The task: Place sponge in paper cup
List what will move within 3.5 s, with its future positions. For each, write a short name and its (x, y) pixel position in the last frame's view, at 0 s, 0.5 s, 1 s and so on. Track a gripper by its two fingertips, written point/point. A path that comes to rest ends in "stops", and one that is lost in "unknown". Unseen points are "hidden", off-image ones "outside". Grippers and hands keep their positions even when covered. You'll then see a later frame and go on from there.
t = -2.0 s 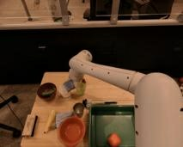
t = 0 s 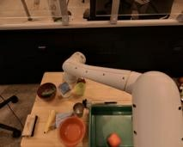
blue sponge: (65, 88) (64, 88) (63, 88) (62, 89) (62, 89) (62, 89) (62, 89) (60, 90)
robot's right gripper: (67, 86)/(66, 85) (67, 86)/(66, 85) (66, 86)/(65, 85) (65, 87)/(63, 86) (64, 87)/(62, 87) (65, 88)/(61, 87) (71, 89)/(56, 86) (72, 89)/(54, 84)

